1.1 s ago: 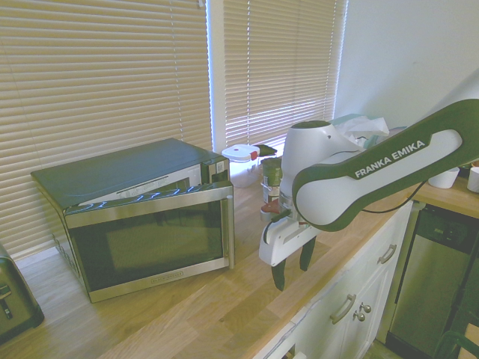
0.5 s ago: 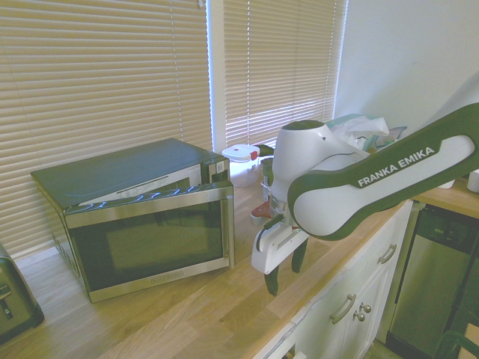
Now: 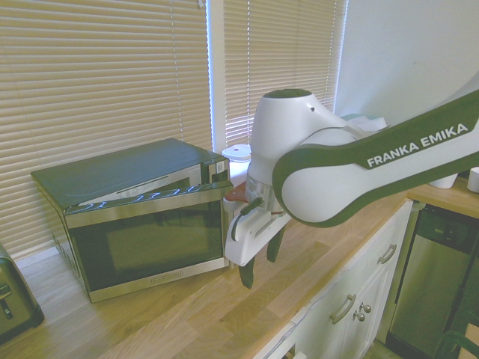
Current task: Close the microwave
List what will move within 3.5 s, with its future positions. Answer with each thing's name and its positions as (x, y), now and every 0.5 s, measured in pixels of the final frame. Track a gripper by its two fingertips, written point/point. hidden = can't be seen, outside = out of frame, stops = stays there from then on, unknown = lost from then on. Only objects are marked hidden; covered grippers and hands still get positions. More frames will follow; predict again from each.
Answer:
microwave door: (153, 239) (153, 239) (153, 239) (149, 234) (143, 229) (139, 227) stops
robot gripper: (249, 288)/(272, 262) (210, 270)/(236, 246) (183, 250)/(212, 229) (176, 225)/(207, 211) (159, 211)/(192, 199) (165, 209)/(198, 196) (208, 228)/(237, 214) (239, 252)/(265, 238)

